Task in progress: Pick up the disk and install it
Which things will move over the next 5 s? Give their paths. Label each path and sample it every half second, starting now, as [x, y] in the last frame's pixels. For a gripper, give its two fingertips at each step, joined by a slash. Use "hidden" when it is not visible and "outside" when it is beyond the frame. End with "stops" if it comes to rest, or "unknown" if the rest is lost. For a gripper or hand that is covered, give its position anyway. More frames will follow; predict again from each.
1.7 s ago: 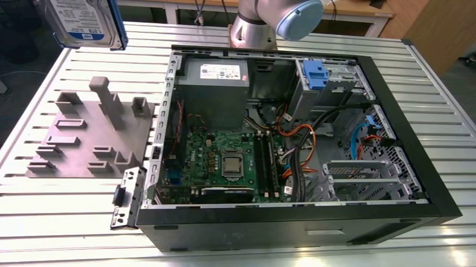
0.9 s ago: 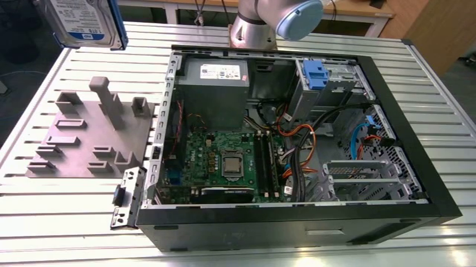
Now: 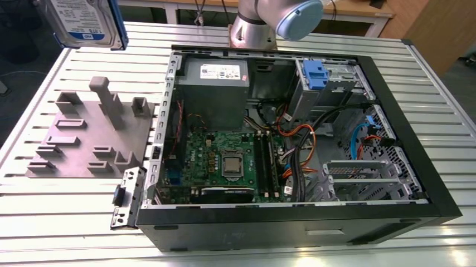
hard disk in blue caddy: [83, 13] [85, 13] [86, 13] [86, 13] [86, 14] [87, 15] [87, 16] [88, 17] [91, 17] [94, 17] [96, 18]

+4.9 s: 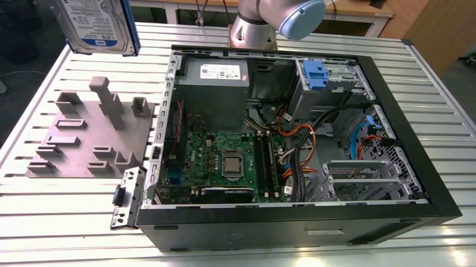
hard disk in blue caddy: [96, 18] [97, 18] [98, 18] [99, 18] [99, 18] [101, 18] [102, 18] stops

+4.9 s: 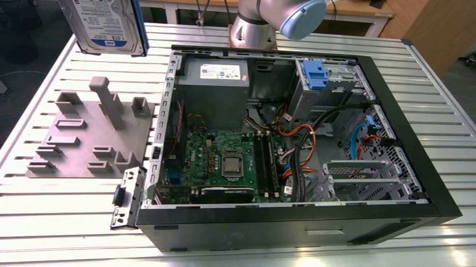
hard disk in blue caddy: [106, 18] [107, 18] [108, 18] [109, 19] [109, 19] [109, 19] [109, 20] [110, 22] [110, 24] stops

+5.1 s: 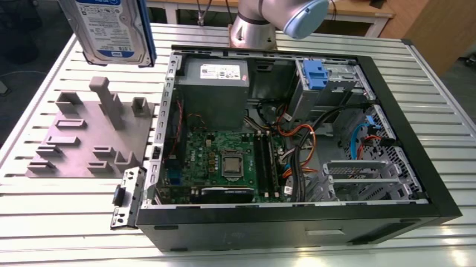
gripper: outside outside outside outside outside outside outside outside/[71, 2] outside/[77, 4] stops

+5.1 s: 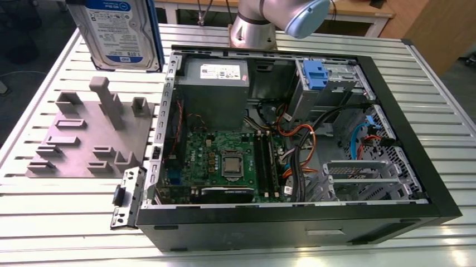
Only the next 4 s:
hard disk in blue caddy: [120, 33] [122, 33] [124, 33] [127, 33] [128, 34] [128, 36] [129, 36] [131, 37] [133, 37]
gripper: outside/[81, 4] outside/[82, 4] outside/[86, 4] outside/[90, 5] outside/[91, 6] outside/[90, 8] outside/[90, 9] outside/[92, 9] outside/[96, 9]

